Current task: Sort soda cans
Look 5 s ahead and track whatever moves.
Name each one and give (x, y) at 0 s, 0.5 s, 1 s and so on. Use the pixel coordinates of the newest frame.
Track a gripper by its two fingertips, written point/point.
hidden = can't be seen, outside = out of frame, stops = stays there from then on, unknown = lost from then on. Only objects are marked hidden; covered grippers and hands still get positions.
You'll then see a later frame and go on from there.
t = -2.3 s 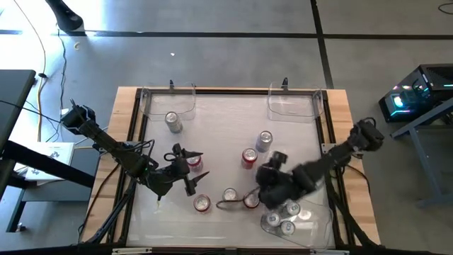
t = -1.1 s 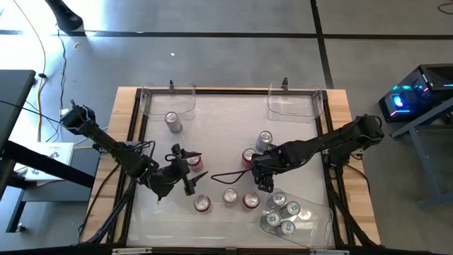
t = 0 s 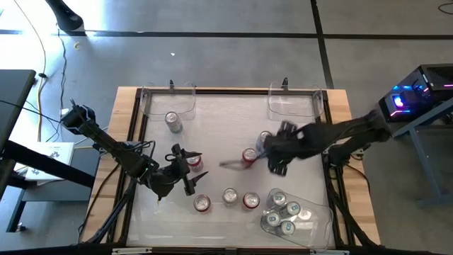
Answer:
silver soda can: (264, 141) (264, 141) (264, 141) (264, 141) (264, 141) (264, 141) (264, 141) (264, 141) (264, 141) (264, 141) (269, 129)
robot's right gripper: (270, 153)/(273, 141) (278, 92)/(286, 83) (277, 89)/(285, 82) (273, 93)/(280, 86) (272, 94)/(279, 87) (272, 94)/(279, 86) (272, 91)/(280, 83) (267, 122)/(268, 108) (263, 141)/(266, 128) (261, 146)/(264, 133) (266, 144)/(268, 133)

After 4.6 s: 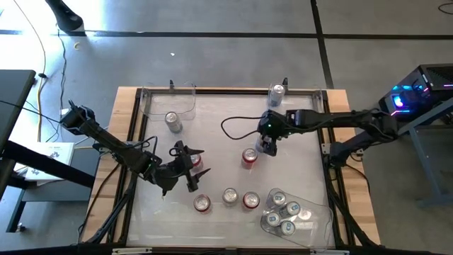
silver soda can: (264, 141) (270, 126) (276, 111) (278, 104) (274, 108) stops
silver soda can: (173, 122) (173, 122) (173, 122) (173, 122) (173, 122) (173, 122) hidden hidden hidden (173, 122) (200, 127)
robot's left gripper: (204, 151)/(211, 168) (204, 151)/(211, 168) (204, 153)/(210, 171) (204, 152)/(210, 169) (204, 152)/(210, 169) (204, 152)/(210, 169) (203, 146)/(210, 162) (168, 117)/(180, 128) (165, 112)/(177, 122) (168, 116)/(179, 124) (183, 123)/(191, 131)
robot's right gripper: (261, 146)/(264, 133) (263, 139)/(266, 128) (280, 94)/(287, 84) (276, 104)/(283, 97) (271, 108)/(278, 101) (269, 108)/(277, 99) (273, 100)/(283, 89) (262, 123)/(270, 108) (259, 134)/(265, 119) (259, 134)/(266, 119) (264, 138)/(270, 121)

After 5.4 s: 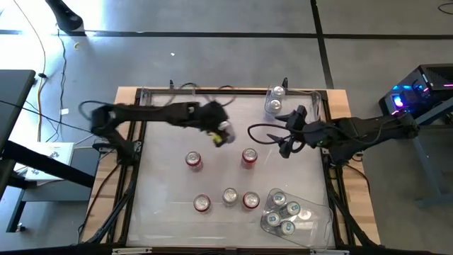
silver soda can: (226, 132) (241, 131) (239, 133) (239, 133) (240, 135) (248, 127) (263, 118) (279, 109) (291, 101) stops
robot's left gripper: (223, 122)/(228, 133) (239, 121)/(244, 133) (232, 119)/(236, 133) (197, 116)/(205, 130) (190, 131)/(199, 141) (191, 135)/(200, 145) stops
robot's right gripper: (267, 134)/(275, 118) (276, 138)/(285, 124) (261, 142)/(268, 127) (235, 137)/(240, 123) (236, 137)/(241, 124) (245, 128)/(250, 117) (291, 95)/(302, 88) (289, 98)/(300, 93) (285, 99)/(295, 94) (284, 92)/(298, 86) (254, 143)/(256, 126)

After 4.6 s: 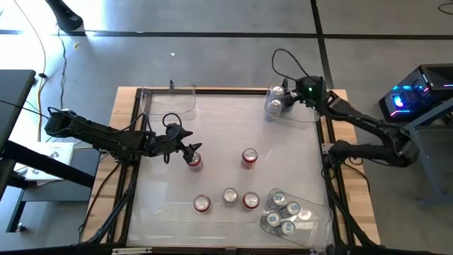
silver soda can: (230, 197) (230, 197) (230, 197) (230, 196) (230, 192) (231, 184) (248, 162) (269, 137) (291, 111) (287, 113) (286, 113)
robot's right gripper: (283, 92)/(296, 85) (250, 159)/(250, 142) (238, 193)/(234, 175) (230, 204)/(224, 186) (231, 201)/(226, 185) (231, 194)/(227, 180) (258, 143)/(261, 128) (292, 109)/(302, 100) (287, 109)/(297, 103) (282, 113)/(291, 107) (280, 114)/(292, 106)

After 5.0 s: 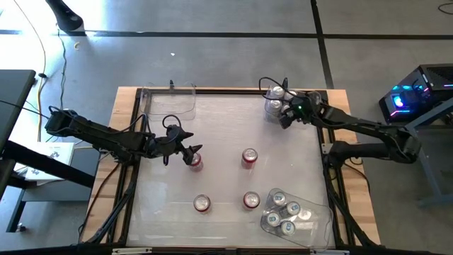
red soda can: (195, 161) (195, 161) (195, 161) (195, 161) (195, 161) (195, 161) (196, 161) (201, 157) (198, 129) (185, 94) (183, 95)
robot's left gripper: (194, 134)/(202, 145) (194, 134)/(202, 145) (194, 133)/(202, 145) (200, 156)/(199, 177) (185, 163)/(186, 180) (186, 156)/(192, 170) (195, 152)/(201, 166) (202, 153)/(206, 165) (200, 116)/(208, 129) (179, 78)/(189, 85) (182, 85)/(192, 91)
robot's right gripper: (280, 114)/(292, 106) (281, 101)/(294, 94) (265, 130)/(272, 117) (262, 150)/(266, 134) stops

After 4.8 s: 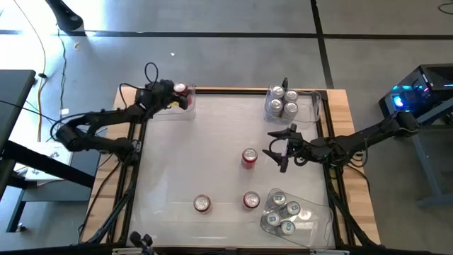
red soda can: (202, 204) (202, 204) (202, 204) (202, 204) (202, 204) (202, 204) (202, 204) (204, 201) (205, 198) (206, 197) (209, 195)
robot's left gripper: (180, 85)/(189, 90) (183, 87)/(194, 93) (182, 86)/(193, 93) (182, 84)/(193, 93) (200, 146)/(200, 164) (192, 187)/(186, 206) (206, 196)/(202, 215) (201, 190)/(198, 208) (185, 169)/(190, 186) (206, 182)/(207, 200) (209, 187)/(207, 205)

